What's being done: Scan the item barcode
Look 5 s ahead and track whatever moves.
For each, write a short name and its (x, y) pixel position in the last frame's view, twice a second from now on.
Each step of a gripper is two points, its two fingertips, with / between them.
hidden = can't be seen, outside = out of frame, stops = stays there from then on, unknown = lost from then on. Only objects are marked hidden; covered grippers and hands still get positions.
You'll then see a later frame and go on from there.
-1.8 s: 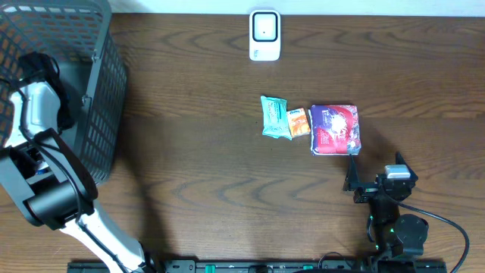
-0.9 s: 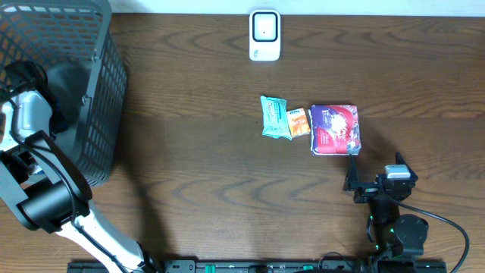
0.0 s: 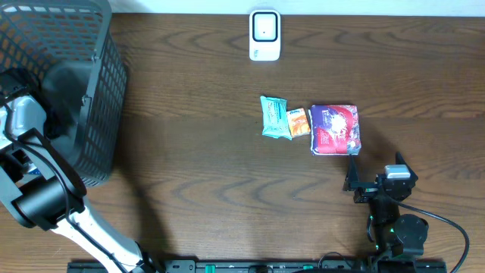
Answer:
blue Oreo pack: hidden hidden (36, 106) (142, 46) (202, 63) (244, 92) (246, 114) stops
left gripper: (55, 129)/(41, 129) (50, 127)/(38, 127) (44, 95)/(30, 96) (112, 67)/(94, 67) (212, 75)/(195, 73) (254, 98)/(237, 94) (258, 113)/(238, 108) (243, 111)/(221, 103) (207, 113)/(185, 106) (195, 112)/(172, 106) (196, 112)/(173, 106)
right gripper: (352, 155)/(398, 152) (352, 155)/(398, 152) (352, 155)/(398, 152) (352, 155)/(398, 152) (352, 155)/(398, 152) (352, 155)/(398, 152) (352, 155)/(398, 152) (352, 155)/(398, 152) (352, 155)/(398, 152) (351, 155)/(397, 151) (334, 164)/(375, 146)

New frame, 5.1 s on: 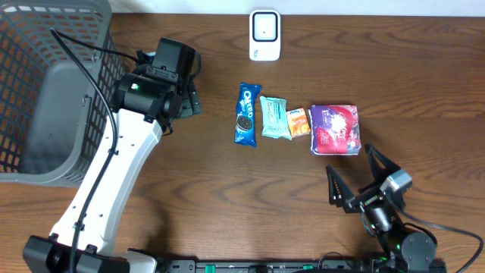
purple and pink package: (335, 130) (335, 130) (335, 130) (335, 130) (335, 130) (336, 129) (360, 116) (379, 108) (386, 108) (396, 108) (398, 112)
right gripper: (328, 167)/(368, 145) (344, 164)/(349, 133) (351, 150)/(346, 121) (352, 135)/(348, 114) (345, 133)/(343, 123) (345, 134)/(345, 130) (368, 128)/(369, 123) (367, 126)/(366, 118) (342, 131)/(337, 120) (326, 127)/(318, 111) (371, 120)/(366, 107)

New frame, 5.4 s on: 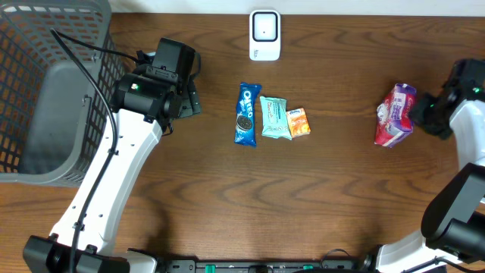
purple and pink package: (395, 115) (372, 114) (354, 114) (354, 112) (353, 105) (353, 99) (353, 99) (353, 99) (372, 95) (384, 93) (385, 94)
right gripper: (411, 121)/(411, 112) (393, 130)/(396, 120) (372, 138)/(378, 127) (346, 141)/(349, 130) (352, 131)/(356, 121) (358, 119)/(361, 109) (329, 98)/(329, 83) (320, 113)/(321, 97) (332, 105)/(333, 90) (341, 103)/(342, 88) (346, 114)/(347, 97)

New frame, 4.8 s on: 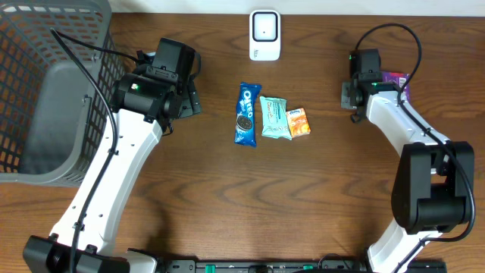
small orange packet: (298, 122) (298, 122) (298, 122) (298, 122) (298, 122) (298, 122) (314, 120) (324, 120) (327, 123) stops
right gripper: (343, 107)/(343, 90) (350, 124)/(352, 106) (349, 111)/(351, 92) (314, 124)/(314, 105) (310, 126)/(310, 112) (306, 128)/(306, 118) (318, 127)/(318, 115) (326, 127)/(326, 112) (329, 128)/(329, 111) (326, 130)/(325, 113) (324, 127)/(324, 109)

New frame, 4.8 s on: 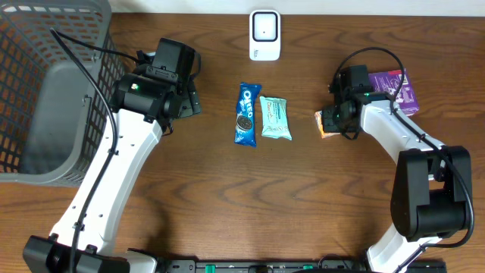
small orange packet: (327, 124) (327, 124) hidden (327, 124) hidden (346, 118) (346, 118) (346, 117) (346, 111) (345, 102) (344, 94)
right gripper: (324, 130)/(323, 114) (327, 116)/(327, 97) (313, 138)/(312, 118) (311, 139)/(311, 121) (317, 132)/(318, 113) (329, 126)/(330, 105) (330, 147)/(330, 130) (339, 140)/(343, 123) (338, 134)/(342, 116) (336, 126)/(340, 108) (334, 119)/(339, 102)

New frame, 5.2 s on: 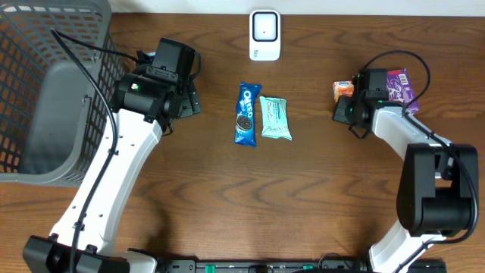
mint green packet: (276, 118) (276, 118) (276, 118) (276, 118) (284, 114) (304, 106) (316, 104) hidden hidden hidden (293, 119)
right gripper: (333, 119)/(339, 102) (308, 114)/(302, 104) (286, 118)/(280, 109) (281, 122)/(276, 112) (283, 125)/(279, 113) (298, 124)/(297, 106) (304, 138)/(297, 121) (296, 151)/(285, 136) (284, 156)/(273, 141) (278, 157)/(267, 143) (276, 157)/(264, 145)

